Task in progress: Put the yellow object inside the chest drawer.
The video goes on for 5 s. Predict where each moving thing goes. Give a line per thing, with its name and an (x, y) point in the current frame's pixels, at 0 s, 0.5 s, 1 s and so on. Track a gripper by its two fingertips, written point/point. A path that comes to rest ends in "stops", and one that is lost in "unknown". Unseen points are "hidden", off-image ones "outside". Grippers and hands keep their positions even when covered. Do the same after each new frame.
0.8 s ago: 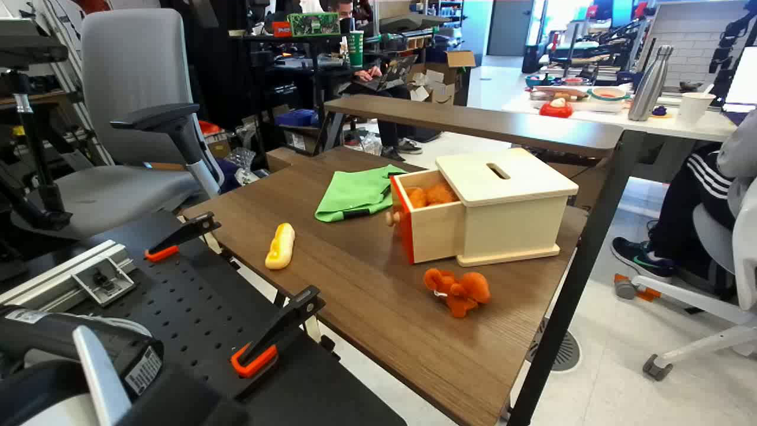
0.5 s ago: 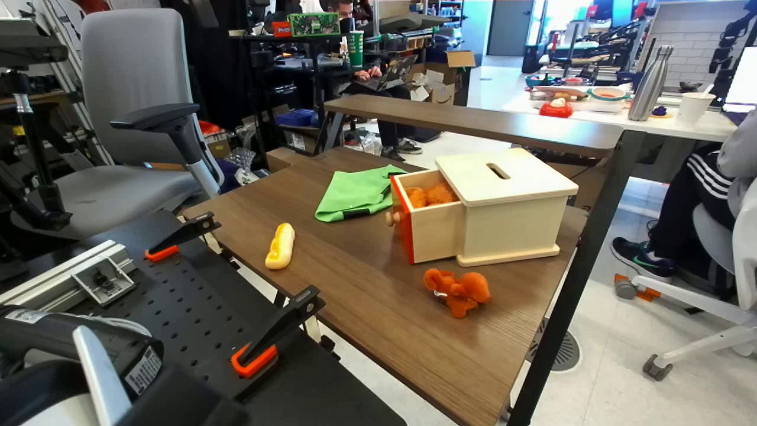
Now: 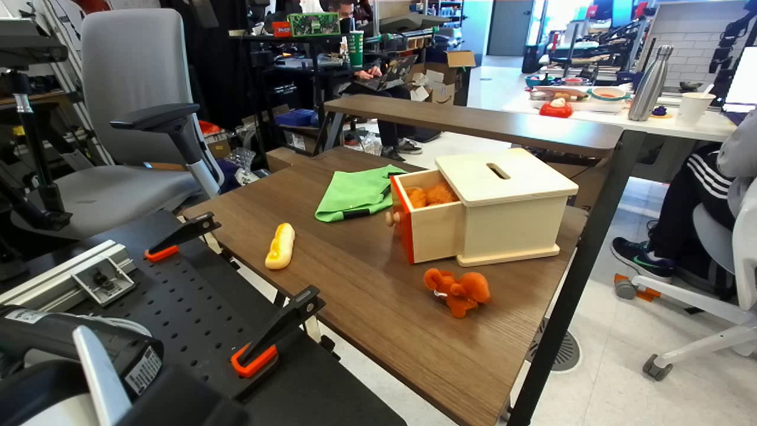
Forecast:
yellow toy bread roll: (280, 246) (280, 246) (280, 246) (280, 246) (280, 246) (280, 246) (280, 246) (286, 245) (294, 243) (299, 222) (314, 185)
gripper: (260, 4)/(213, 27) (260, 7)/(213, 29) (257, 80)/(204, 89) (274, 151)/(217, 155) (301, 200)/(244, 207) (315, 224)/(261, 237) (305, 236)/(254, 245) (300, 245)/(271, 249) (310, 245)/(289, 247) (315, 231)/(295, 231) (334, 185)/(313, 187)

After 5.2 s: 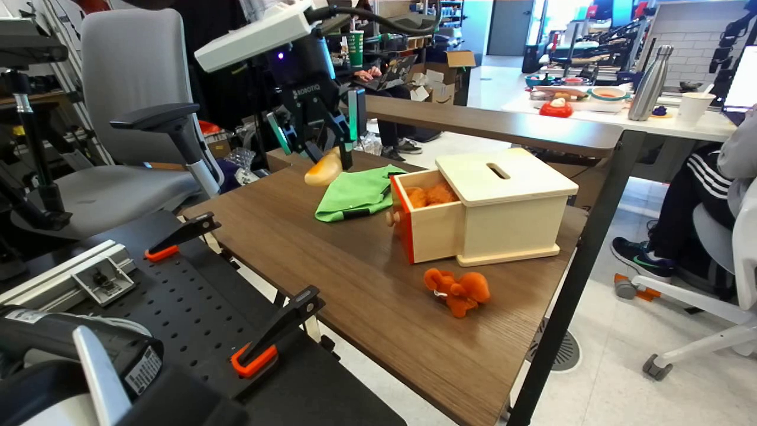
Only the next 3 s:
yellow toy bread roll: (326, 167) (368, 145) (400, 144) (410, 166) (421, 188) (413, 195) (412, 195)
gripper: (349, 169)/(328, 173) (390, 146)/(367, 152) (422, 146)/(398, 153) (438, 173)/(414, 178) (446, 189)/(417, 195) (446, 189)/(402, 198) (442, 189)/(403, 197)

